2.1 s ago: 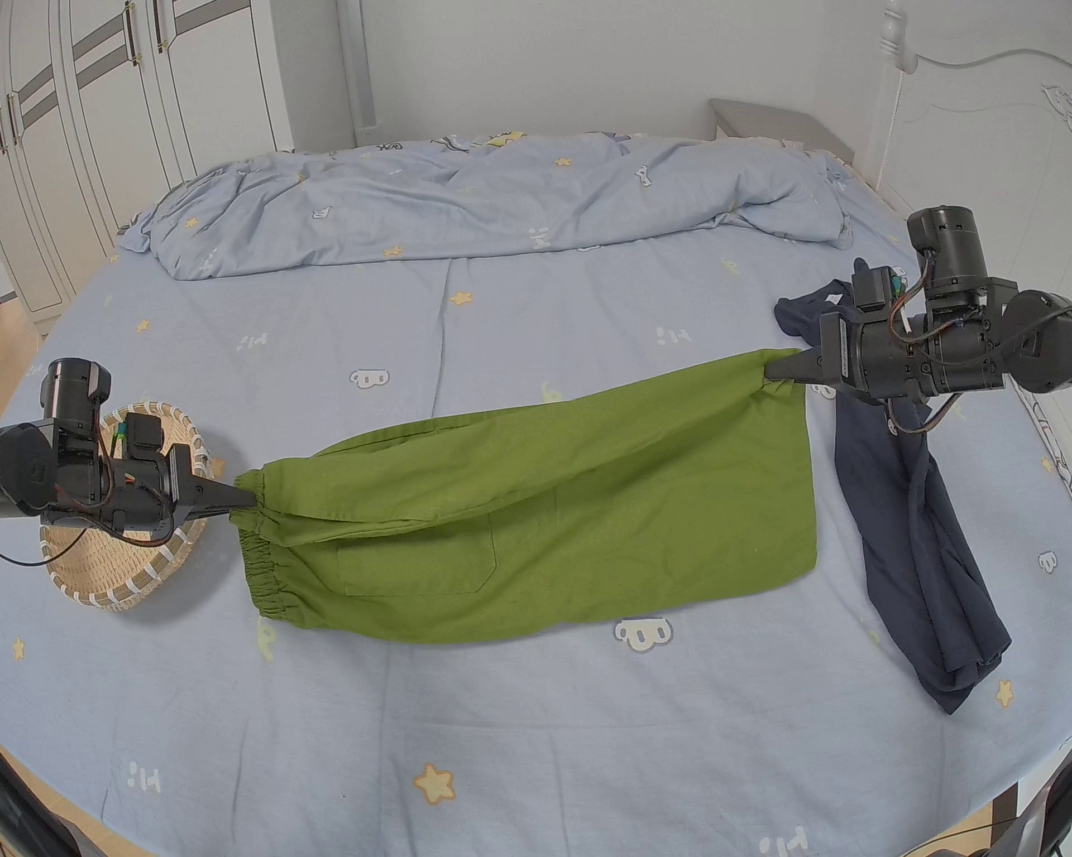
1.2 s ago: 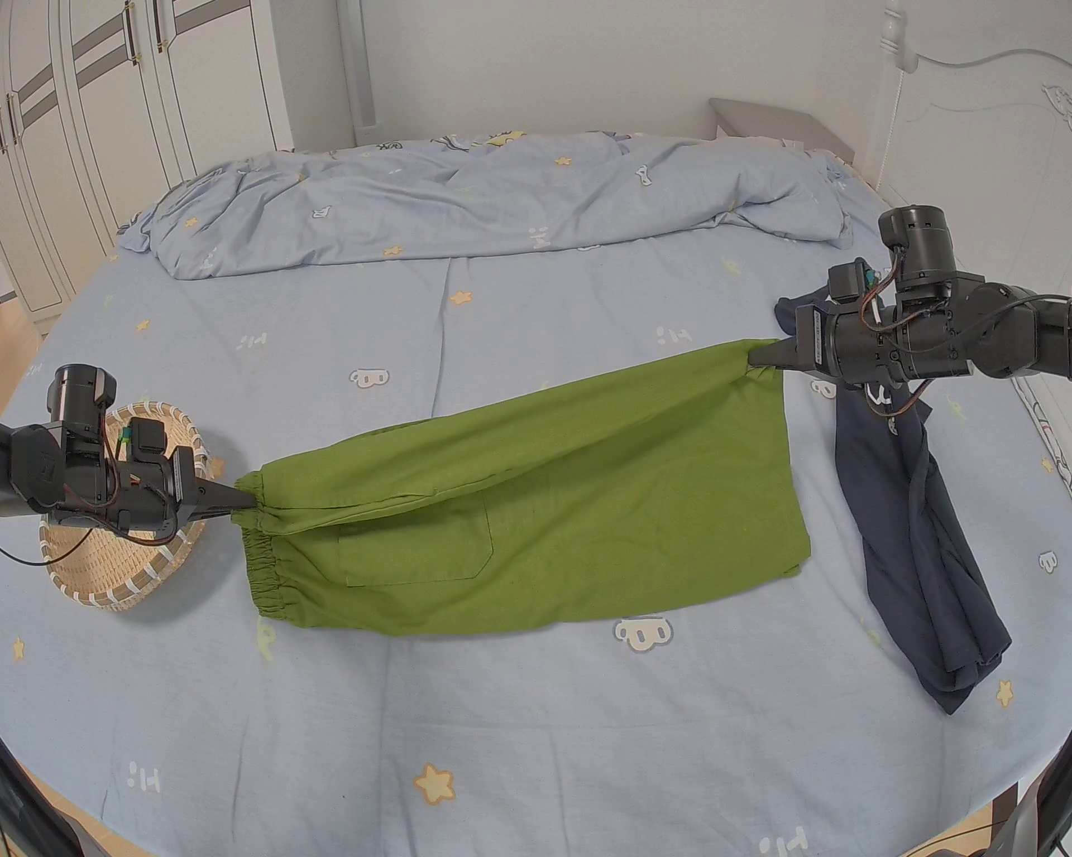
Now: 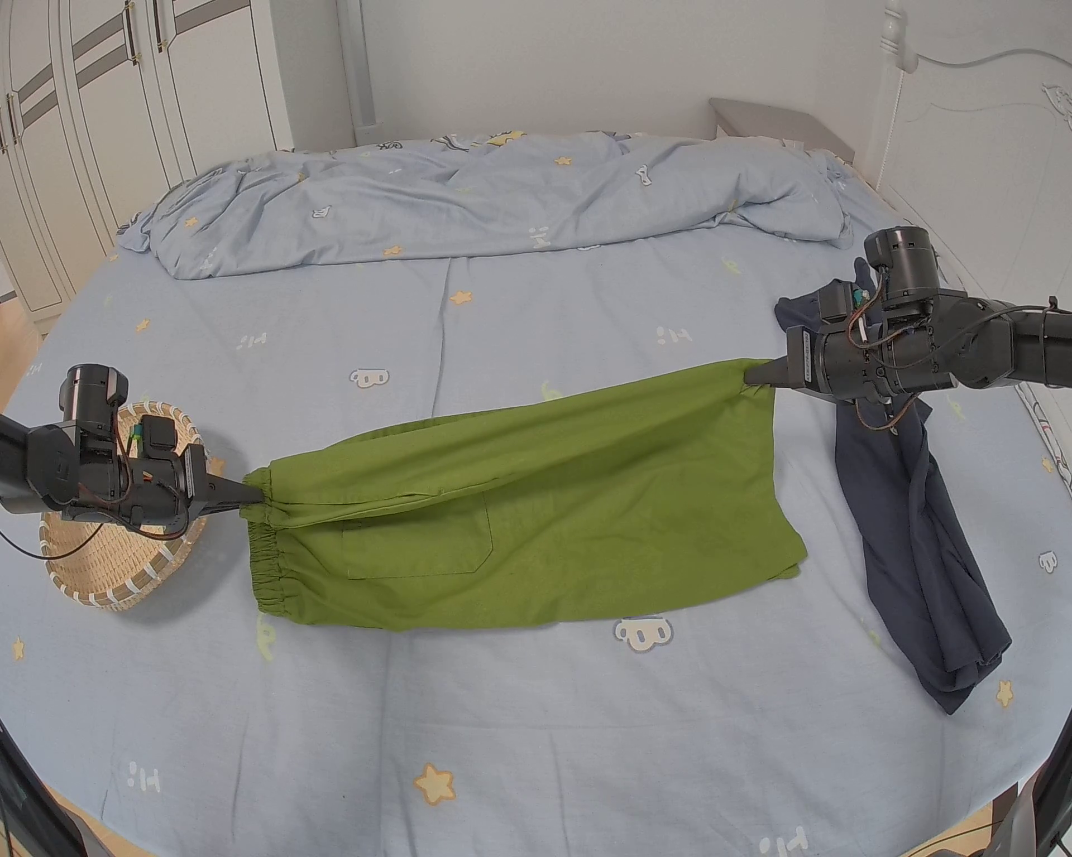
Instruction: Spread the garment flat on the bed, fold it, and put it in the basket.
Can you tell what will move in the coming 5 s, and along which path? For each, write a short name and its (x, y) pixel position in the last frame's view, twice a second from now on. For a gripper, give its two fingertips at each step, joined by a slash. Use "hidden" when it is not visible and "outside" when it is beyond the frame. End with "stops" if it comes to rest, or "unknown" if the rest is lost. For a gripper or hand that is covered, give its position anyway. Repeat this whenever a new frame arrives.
robot's left gripper: (255, 492)/(259, 489) (256, 504)/(296, 473) (293, 494)/(336, 466) (285, 437)/(320, 396) (286, 440)/(321, 399) (245, 489)/(289, 456) (261, 514)/(309, 489) (282, 515)/(327, 486) (295, 509)/(333, 473) (307, 491)/(313, 485) (300, 475)/(306, 469)
robot's right gripper: (752, 377)/(757, 378) (712, 385)/(768, 400) (720, 409)/(775, 428) (741, 413)/(793, 434) (752, 403)/(803, 425) (754, 400)/(805, 423) (753, 407)/(804, 430) (756, 409)/(806, 432) (762, 408)/(812, 432) (767, 440)/(817, 463) (752, 493)/(797, 517)

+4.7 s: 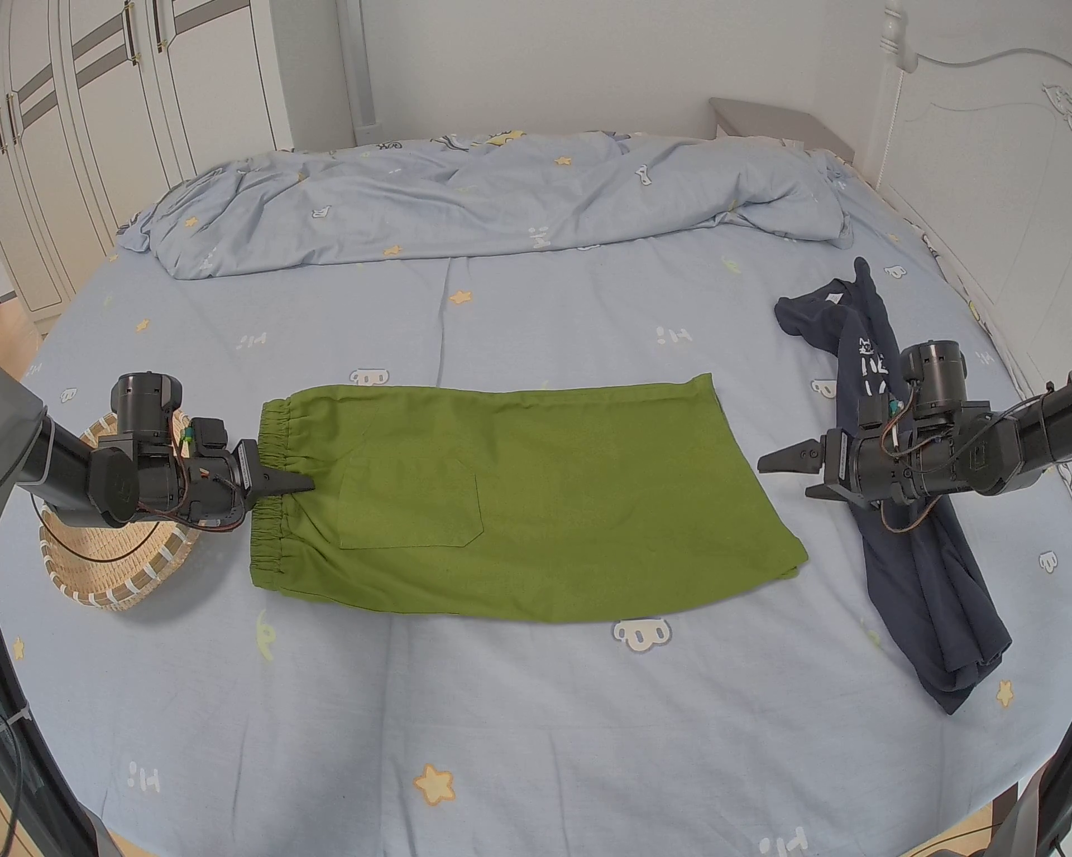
green shorts: (516, 497) (513, 495) (511, 495) (511, 495) (511, 496) (511, 500) (521, 571) (528, 658) (523, 673) (519, 688) (464, 675)
robot's left gripper: (304, 482)/(309, 476) (299, 473)/(305, 467) (299, 471)/(304, 465) (298, 470)/(304, 464) (298, 469)/(304, 464) (296, 481)/(302, 475) (290, 551)/(297, 545) (282, 635)/(289, 631) (273, 652)/(279, 649) (273, 668)/(280, 665) (200, 607)/(208, 602)
robot's right gripper: (762, 466)/(808, 491) (743, 506)/(789, 528) (726, 519)/(774, 539) (718, 529)/(767, 549) (743, 541)/(750, 544) (753, 535)/(758, 536) (783, 620)/(788, 621) (810, 713)/(815, 713) (814, 738)/(819, 737) (793, 697)/(845, 694) (851, 530)/(898, 553)

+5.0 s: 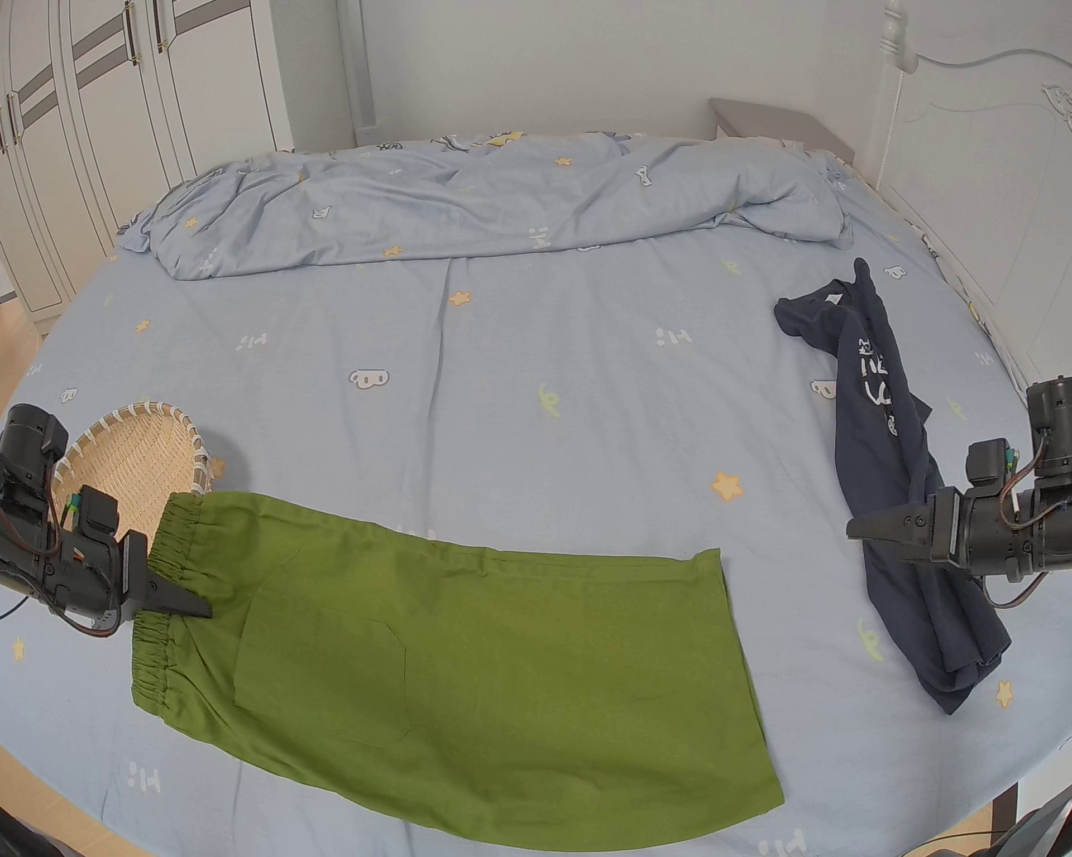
green shorts: (464, 675) (456, 669) (522, 673) (568, 678) (584, 686) (600, 695) (606, 698) (606, 698) (606, 698) (609, 698) (536, 672)
robot's left gripper: (200, 607)/(208, 602) (220, 587)/(230, 581) (403, 565)/(423, 561) (602, 584)/(626, 577) (645, 624)/(783, 585) (581, 631)/(732, 586) (422, 643)/(513, 615) (427, 678)/(496, 662) (491, 699)/(556, 685) (535, 708)/(601, 697) (553, 692)/(562, 689)
robot's right gripper: (851, 530)/(898, 553) (868, 518)/(913, 540) (869, 519)/(913, 541) (867, 523)/(912, 544) (866, 525)/(912, 545) (862, 529)/(908, 548) (859, 485)/(903, 508) (859, 481)/(902, 506) (860, 486)/(904, 510) (870, 474)/(912, 499) (872, 474)/(913, 499)

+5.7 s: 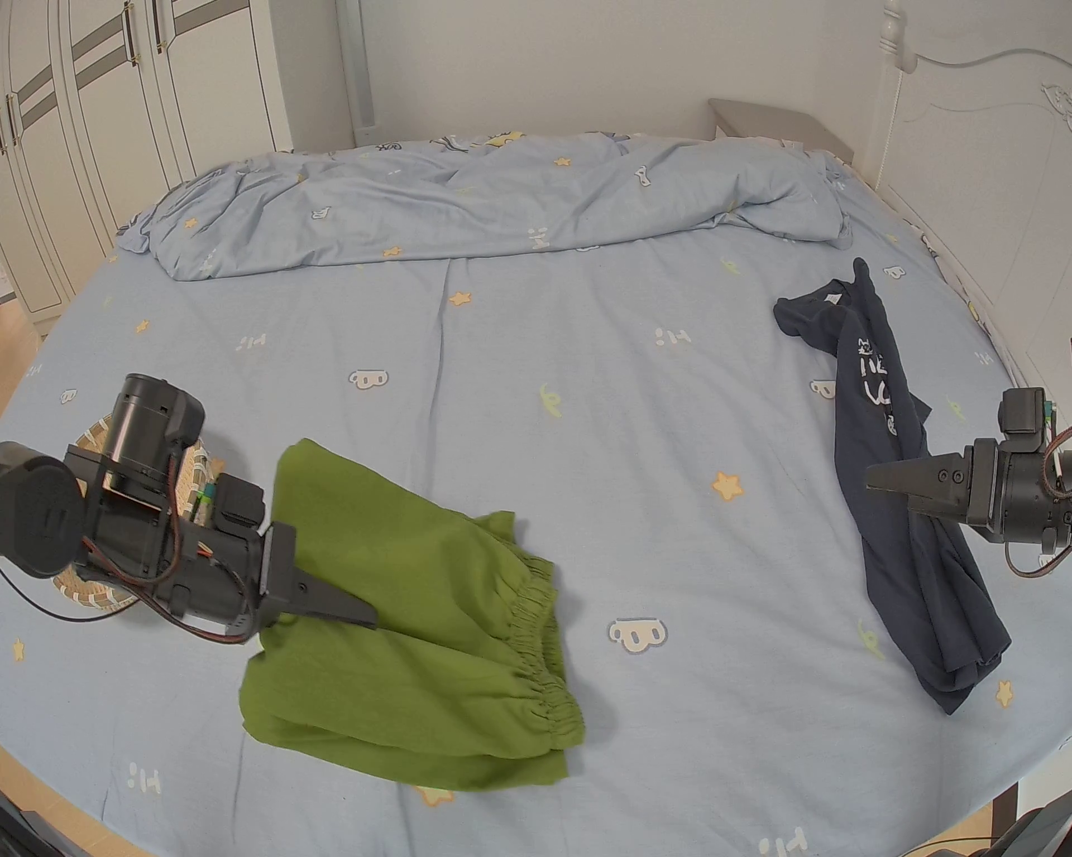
green shorts: (407, 628) (387, 622) (395, 633) (382, 622) (335, 551) (305, 427) (271, 471) (245, 508) (237, 525) stops
robot's left gripper: (368, 610)/(375, 605) (352, 604)/(359, 599) (363, 617)/(371, 614) (361, 625)/(368, 622) (329, 538)/(338, 542) (276, 381)/(284, 383) (201, 395)/(208, 395) (195, 525)/(202, 523) (219, 590)/(226, 589) (165, 544)/(225, 539) (99, 510)/(163, 517)
robot's right gripper: (870, 478)/(912, 502) (870, 478)/(912, 502) (870, 479)/(912, 503) (870, 478)/(912, 503) (867, 486)/(910, 509) (863, 494)/(906, 515) (864, 493)/(907, 514) (865, 492)/(908, 513) (865, 493)/(907, 514) (866, 491)/(909, 512) (907, 497)/(944, 503)

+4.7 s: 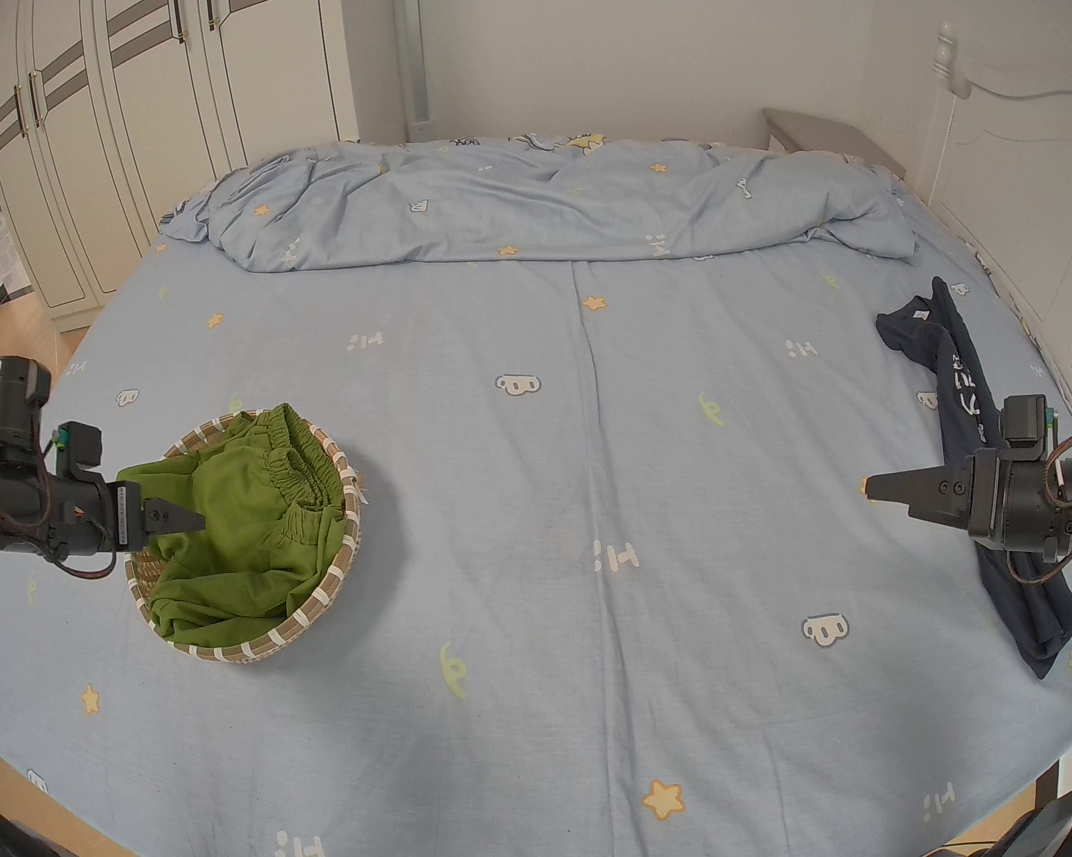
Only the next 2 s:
robot's left gripper: (140, 518)/(201, 515) (79, 552)/(144, 574) (103, 736)/(182, 817) (49, 714)/(123, 758) (21, 709)/(87, 730)
robot's right gripper: (870, 488)/(912, 509) (957, 553)/(986, 535) (1000, 764)/(1038, 703) (1003, 714)/(1057, 669) (986, 725)/(1047, 687)

